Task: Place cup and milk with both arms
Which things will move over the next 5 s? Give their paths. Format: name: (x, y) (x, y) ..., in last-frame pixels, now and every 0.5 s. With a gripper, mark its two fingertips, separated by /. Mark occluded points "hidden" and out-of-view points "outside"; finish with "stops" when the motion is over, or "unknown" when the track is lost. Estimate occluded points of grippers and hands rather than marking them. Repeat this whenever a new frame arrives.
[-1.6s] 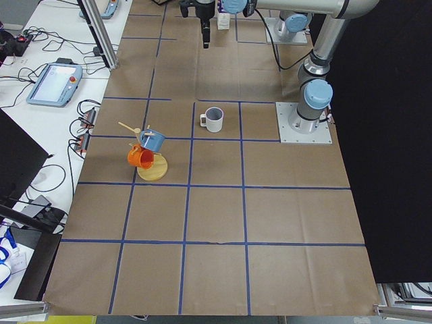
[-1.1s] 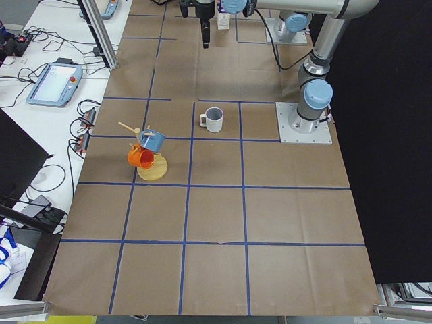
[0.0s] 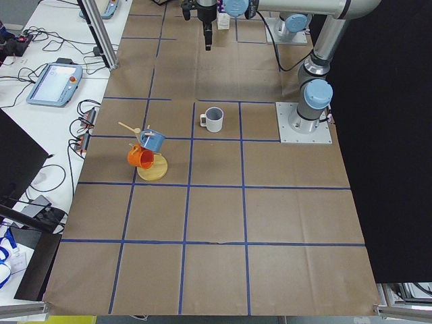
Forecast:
white mug: (213, 119) (213, 119) (213, 119) (213, 119) (213, 120) (213, 120) (212, 120) (212, 120) (209, 121) (197, 98) (185, 76)
robot's left gripper: (209, 51)/(207, 38) (214, 60)/(213, 47) (216, 90)/(215, 76) (218, 114)/(216, 99) (214, 123)/(212, 108) (212, 129)/(212, 114) (213, 131)/(213, 117) (212, 131)/(212, 124) (209, 126)/(209, 125) (198, 103)/(198, 103) (185, 80)/(185, 80)

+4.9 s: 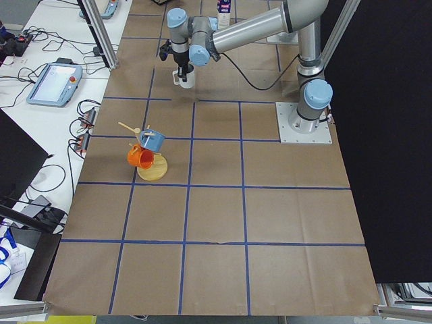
white mug: (186, 77) (178, 69) (171, 62) (171, 65) stops
robot's left gripper: (186, 82)/(186, 81) (176, 69)/(176, 69) (171, 66)/(171, 66) (170, 69)/(170, 69) (170, 71)/(170, 70) (169, 70)/(171, 64) (171, 60)/(176, 49) (183, 47)/(188, 35) (198, 39)/(202, 26) (220, 46)/(221, 32) (226, 51)/(226, 37)

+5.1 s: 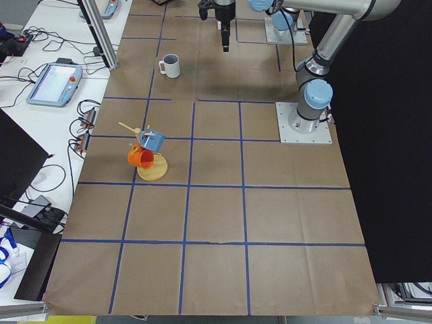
blue and white milk carton: (223, 14) (223, 14) (223, 13) (220, 11) hidden hidden hidden (183, 25) (177, 37) (173, 47) (173, 48)
robot's right gripper: outside (226, 2)/outside (224, 3)/outside outside outside outside outside (178, 12)/(180, 9) (167, 32)/(169, 28) (172, 42)/(173, 38) (170, 40)/(173, 33)

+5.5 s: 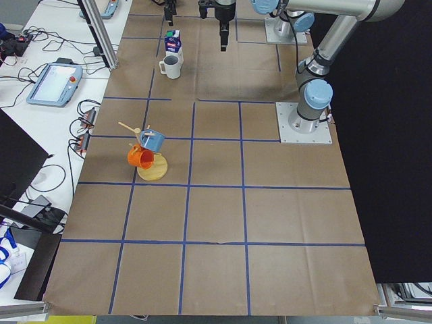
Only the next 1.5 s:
robot's right gripper: (174, 19)/(176, 8) outside outside outside

